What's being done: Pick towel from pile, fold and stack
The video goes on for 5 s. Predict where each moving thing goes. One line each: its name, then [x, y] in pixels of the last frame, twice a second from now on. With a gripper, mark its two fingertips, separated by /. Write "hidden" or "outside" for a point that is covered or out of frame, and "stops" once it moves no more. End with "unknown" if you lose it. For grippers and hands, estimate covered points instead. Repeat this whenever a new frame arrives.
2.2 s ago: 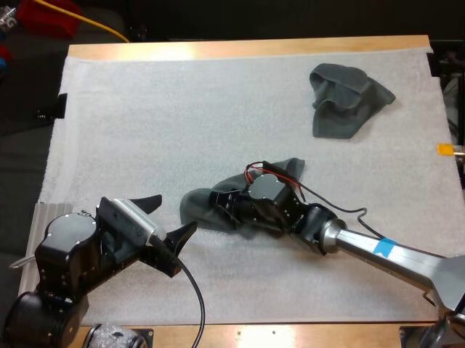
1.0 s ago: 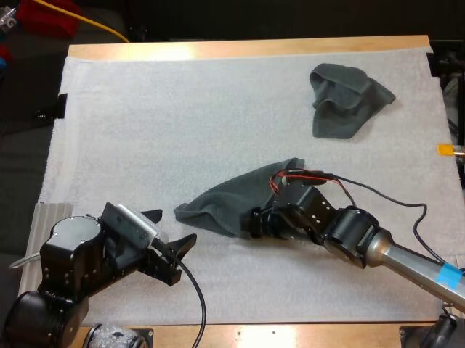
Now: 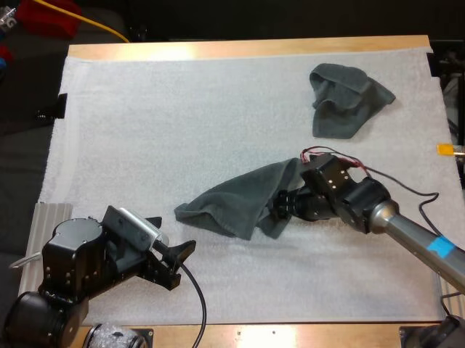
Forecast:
dark gray towel: [245, 202] [245, 202] [243, 196] [242, 191] [241, 179] [239, 167] [218, 202] [209, 230] [213, 233] [216, 233] [212, 231]
robot's left gripper: [162, 225]/[193, 240] [162, 225]/[193, 241] [162, 225]/[193, 241] [162, 225]/[193, 241] [162, 225]/[193, 241] [162, 225]/[193, 241] [162, 225]/[193, 241] [162, 225]/[193, 241] [160, 244]/[191, 258] [163, 265]/[192, 277] [159, 264]/[189, 274]
robot's right gripper: [276, 206]/[304, 198] [276, 203]/[297, 201] [283, 209]/[285, 209] [274, 183]/[275, 183] [254, 123]/[255, 123] [241, 115]/[242, 114] [205, 172]/[205, 172] [241, 213]/[241, 212] [271, 243]/[271, 243] [272, 244]/[272, 243] [269, 240]/[269, 240]

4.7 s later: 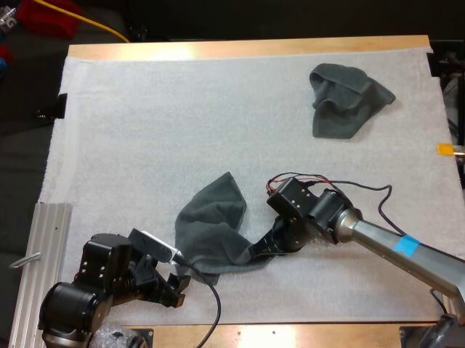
dark gray towel: [216, 233] [210, 230] [218, 194] [172, 180] [199, 205] [216, 220] stops
robot's left gripper: [159, 264]/[190, 274] [159, 264]/[189, 274] [161, 242]/[191, 254] [158, 235]/[189, 249] [157, 237]/[188, 251] [157, 240]/[188, 253] [157, 241]/[188, 254] [157, 241]/[188, 254] [157, 241]/[188, 254] [157, 241]/[188, 254] [161, 245]/[191, 258]
robot's right gripper: [272, 244]/[272, 243] [254, 219]/[255, 219] [210, 149]/[211, 149] [183, 142]/[184, 141] [287, 213]/[287, 213] [292, 235]/[323, 223] [294, 230]/[323, 214] [290, 229]/[314, 215] [292, 227]/[307, 218] [294, 223]/[300, 220] [300, 226]/[302, 225]

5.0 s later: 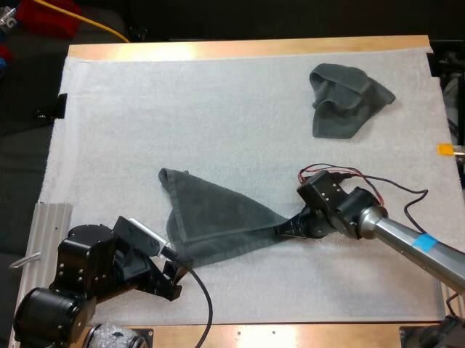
dark gray towel: [216, 220] [216, 220] [216, 220] [216, 220] [216, 220] [216, 220] [216, 220] [216, 220] [226, 219] [231, 221] [233, 228]
robot's left gripper: [161, 245]/[191, 258] [161, 246]/[191, 258] [158, 246]/[189, 256] [164, 258]/[195, 256] [166, 256]/[197, 254] [174, 262]/[204, 260] [186, 261]/[208, 258] [190, 259]/[191, 259] [186, 234]/[186, 234] [186, 203]/[187, 203] [177, 211]/[178, 211]
robot's right gripper: [300, 226]/[302, 225] [291, 231]/[308, 221] [299, 228]/[300, 227] [302, 232]/[302, 231] [302, 232]/[302, 231] [302, 232]/[302, 231] [300, 233]/[301, 233] [297, 235]/[297, 235] [300, 229]/[301, 228] [291, 247]/[291, 247] [273, 196]/[274, 196]

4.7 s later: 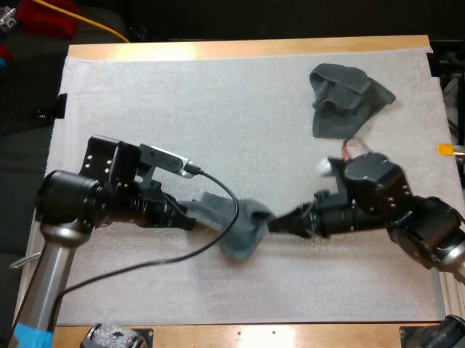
dark gray towel: [232, 223] [233, 231] [234, 239] [223, 240] [232, 224] [238, 230] [247, 235] [252, 233] [254, 221] [253, 213] [250, 204]
robot's left gripper: [183, 207]/[183, 207] [175, 215]/[176, 215] [182, 199]/[183, 199] [180, 203]/[180, 203] [169, 209]/[169, 209] [172, 213]/[173, 213] [179, 214]/[180, 214] [194, 196]/[195, 197] [190, 181]/[190, 181] [186, 166]/[186, 166] [188, 152]/[188, 152]
robot's right gripper: [272, 217]/[272, 217] [286, 206]/[287, 206] [295, 268]/[295, 268] [262, 245]/[262, 245] [286, 209]/[287, 209] [310, 224]/[311, 223] [315, 239]/[316, 239] [303, 214]/[304, 214] [303, 184]/[304, 185] [303, 166]/[303, 166] [303, 148]/[304, 148]

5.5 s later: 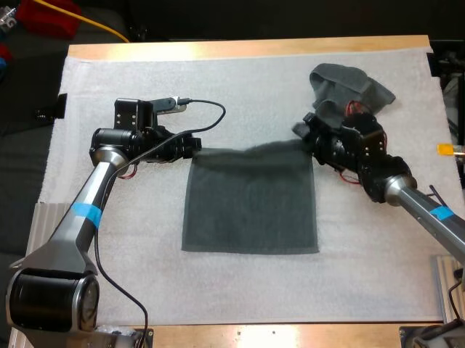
robot's left gripper: [176, 146]/[202, 137] [175, 144]/[201, 138] [157, 158]/[187, 156] [142, 214]/[174, 213] [139, 235]/[171, 235] [142, 235]/[173, 236] [142, 235]/[173, 236] [142, 235]/[173, 236] [142, 235]/[173, 236] [147, 249]/[178, 248] [149, 239]/[179, 239]
robot's right gripper: [298, 125]/[313, 135] [293, 135]/[316, 140] [311, 167]/[339, 166] [317, 215]/[347, 207] [318, 250]/[348, 247] [306, 249]/[334, 252] [297, 241]/[322, 248] [297, 236]/[323, 244] [293, 236]/[312, 242] [304, 242]/[318, 246] [312, 244]/[313, 244]

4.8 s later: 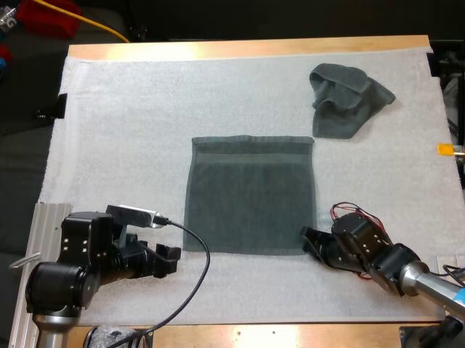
dark gray towel: [251, 196] [251, 196] [251, 196] [251, 196] [251, 196] [251, 196] [251, 203] [254, 219] [255, 226] [256, 217] [256, 204]
robot's left gripper: [149, 246]/[179, 246] [154, 233]/[184, 231] [167, 235]/[195, 229] [181, 246]/[205, 239] [192, 246]/[213, 235] [196, 243]/[204, 239] [207, 256]/[207, 256] [201, 268]/[202, 268] [208, 268]/[208, 268] [221, 250]/[222, 250] [211, 214]/[212, 214]
robot's right gripper: [311, 244]/[312, 245] [312, 245]/[313, 245] [311, 246]/[312, 246] [311, 246]/[312, 246] [311, 246]/[312, 246] [311, 246]/[312, 246] [304, 249]/[305, 249] [313, 270]/[315, 270] [313, 270]/[314, 270] [313, 237]/[313, 237] [315, 219]/[316, 220]

